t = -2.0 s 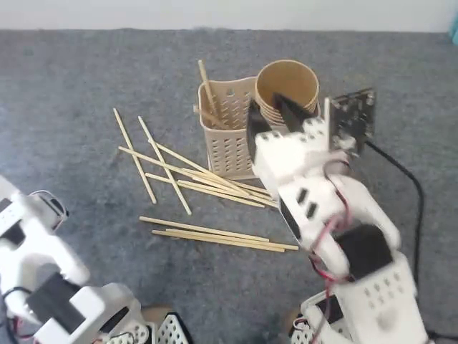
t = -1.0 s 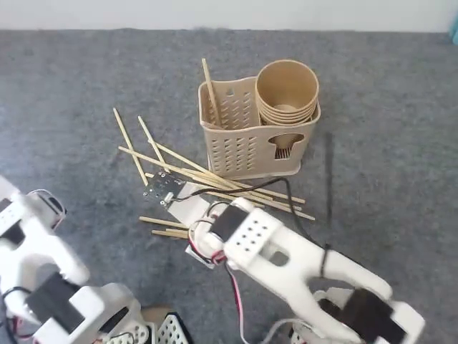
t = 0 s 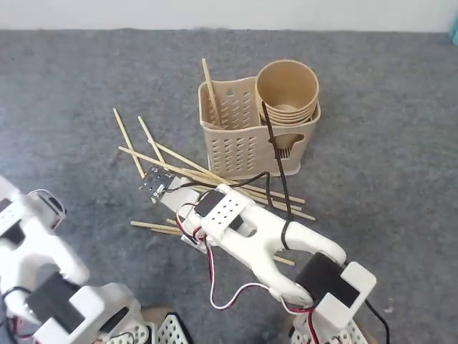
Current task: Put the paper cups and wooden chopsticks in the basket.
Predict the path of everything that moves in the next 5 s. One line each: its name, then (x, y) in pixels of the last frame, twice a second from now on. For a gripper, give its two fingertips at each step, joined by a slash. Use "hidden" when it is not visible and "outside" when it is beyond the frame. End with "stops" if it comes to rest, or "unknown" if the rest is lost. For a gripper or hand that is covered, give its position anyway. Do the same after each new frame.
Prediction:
wooden chopstick: (230, 242) (218, 231) (215, 104) (245, 69) (258, 72) (245, 132) stops
wooden chopstick: (135, 156) (135, 156) (135, 156) (135, 156) (135, 156) (135, 156) (135, 156) (130, 162) (103, 145) (58, 138) (45, 137)
left gripper: (52, 233)/(64, 224) (52, 233)/(64, 224) (52, 233)/(64, 224) (74, 189)/(91, 179) (93, 150)/(114, 142) (107, 122)/(132, 115) (107, 123)/(128, 116) (108, 122)/(119, 118) (81, 98)/(87, 96) (33, 81)/(38, 78) (8, 67)/(14, 64)
right gripper: (202, 234)/(205, 229) (192, 218)/(195, 214) (210, 96)/(218, 93) (243, 56)/(252, 56) (264, 40)/(277, 39) (267, 59)/(291, 53) (296, 123)/(319, 116) (312, 160)/(335, 151) (312, 184)/(336, 176) (303, 202)/(326, 192) (289, 219)/(309, 209)

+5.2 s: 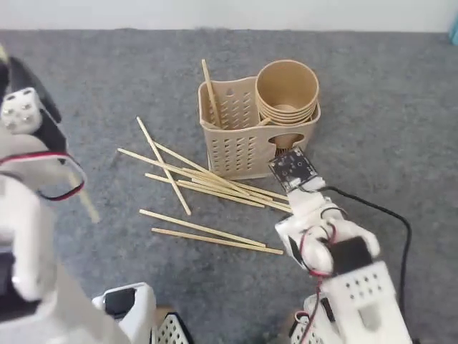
wooden chopstick: (203, 228) (203, 228) (203, 228) (203, 228) (203, 228) (202, 227) (201, 226) (201, 224) (192, 213) (187, 166) (221, 83)
wooden chopstick: (218, 241) (218, 241) (218, 241) (218, 241) (218, 241) (216, 239) (213, 234) (210, 229) (202, 220) (197, 178) (225, 97)
wooden chopstick: (49, 133) (124, 86) (190, 50) (208, 77) (210, 107) stops
left gripper: (5, 59)/(11, 56) (85, 26)/(92, 25) (160, 0)/(169, 0) (193, 1)/(213, 1) (138, 43)/(177, 39) (65, 119)/(101, 106) (62, 155)/(92, 141) (59, 191)/(83, 176) (59, 198)/(81, 183) (62, 195)/(84, 181) (82, 185)/(104, 172)
right gripper: (282, 228)/(301, 218) (280, 233)/(298, 223) (278, 236)/(296, 226) (278, 236)/(296, 226) (268, 241)/(285, 230) (245, 245)/(258, 233) (226, 238)/(234, 228) (206, 231)/(210, 223) (194, 219)/(198, 212) (193, 181)/(200, 175) (224, 104)/(236, 99)

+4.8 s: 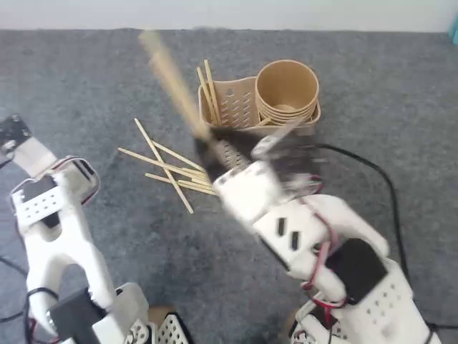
wooden chopstick: (189, 107) (269, 47) (252, 44) (219, 109) stops
wooden chopstick: (198, 124) (266, 57) (255, 50) (244, 106) stops
wooden chopstick: (165, 166) (165, 166) (165, 166) (165, 166) (164, 165) (159, 165) (154, 165) (152, 149) (163, 72) (187, 39) (215, 74)
wooden chopstick: (176, 170) (176, 170) (176, 170) (176, 170) (173, 172) (159, 180) (145, 188) (134, 195) stops
wooden chopstick: (253, 199) (253, 199) (253, 199) (253, 199) (252, 205) (248, 235) (244, 266) (240, 290) stops
wooden chopstick: (240, 195) (240, 195) (240, 195) (240, 195) (239, 200) (236, 224) (233, 249) (231, 268) stops
left gripper: (67, 191)/(89, 176) (103, 176)/(127, 166) (123, 168)/(149, 159) (132, 161)/(157, 150) (133, 148)/(153, 137) (127, 136)/(142, 128) (122, 124)/(131, 119) (118, 102)/(124, 99) (124, 38)/(132, 37) (154, 0)/(163, 0) (189, 15)/(219, 20)
right gripper: (200, 138)/(210, 130) (260, 53)/(276, 52) (251, 36)/(267, 35) (252, 54)/(279, 51) (273, 93)/(299, 91) (282, 127)/(306, 127) (291, 161)/(313, 163) (298, 189)/(318, 192) (297, 190)/(318, 192) (297, 191)/(318, 193) (291, 195)/(312, 197)

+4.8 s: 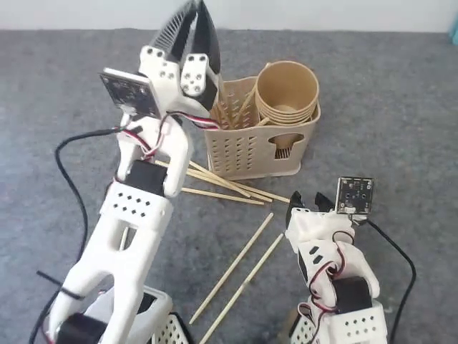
wooden chopstick: (214, 59) (217, 97) (216, 100) stops
wooden chopstick: (240, 290) (240, 290) (240, 290) (240, 290) (240, 290) (239, 290) (243, 287) (250, 284) (286, 208) (291, 206) (291, 216)
left gripper: (194, 0)/(200, 0) (182, 37)/(248, 50) (132, 98)/(191, 96) (116, 144)/(161, 138) (128, 171)/(165, 168) (129, 176)/(164, 173) (129, 177)/(164, 173) (129, 177)/(165, 174) (120, 158)/(150, 158) (122, 148)/(145, 153) (137, 140)/(163, 143)
right gripper: (297, 191)/(318, 193) (282, 202)/(303, 204) (279, 206)/(300, 207) (274, 215)/(295, 216) (268, 233)/(287, 234) (267, 241)/(284, 243) (271, 235)/(283, 236) (276, 226)/(282, 226) (304, 156)/(310, 154) (316, 151)/(322, 151) (316, 159)/(321, 159)

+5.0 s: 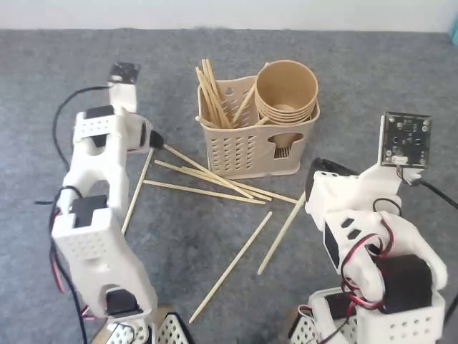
wooden chopstick: (137, 193) (130, 196) (119, 163) (101, 115) (98, 80) (143, 49) (179, 55) (199, 76) (208, 106) stops
wooden chopstick: (291, 216) (293, 222) (303, 161) (304, 55) (272, 64) (233, 122) stops
left gripper: (137, 140)/(163, 143) (140, 149)/(146, 150) (113, 112)/(119, 111) (63, 47)/(70, 45) (44, 18)/(52, 16) (90, 0)/(99, 0) (143, 0)/(151, 0) (151, 28)/(174, 27) (127, 76)/(177, 73) (128, 106)/(172, 101) (129, 135)/(167, 129)
right gripper: (316, 159)/(321, 159) (316, 163)/(321, 163) (330, 122)/(336, 122) (363, 28)/(372, 27) (308, 19)/(314, 19) (301, 57)/(345, 61) (340, 162)/(374, 155) (332, 198)/(358, 191) (291, 188)/(312, 188) (281, 199)/(300, 200) (270, 211)/(288, 212)

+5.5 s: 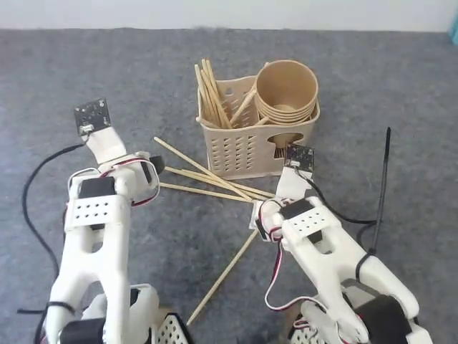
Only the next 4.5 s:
wooden chopstick: (228, 269) (228, 269) (228, 269) (235, 277) (245, 242) (288, 105) (279, 50) (258, 90) (256, 93) (256, 93)
left gripper: (130, 165)/(162, 158) (131, 165)/(163, 158) (132, 165)/(163, 158) (133, 167)/(164, 161) (134, 168)/(165, 162) (153, 175)/(182, 168) (155, 165)/(181, 154) (157, 162)/(176, 149) (157, 154)/(173, 142) (157, 145)/(166, 139)
right gripper: (259, 222)/(276, 224) (258, 219)/(274, 220) (261, 221)/(271, 223) (261, 221)/(267, 222) (260, 188)/(266, 186) (330, 62)/(336, 63) (321, 0)/(329, 1) (290, 33)/(296, 33) (311, 74)/(349, 74) (317, 121)/(361, 125)

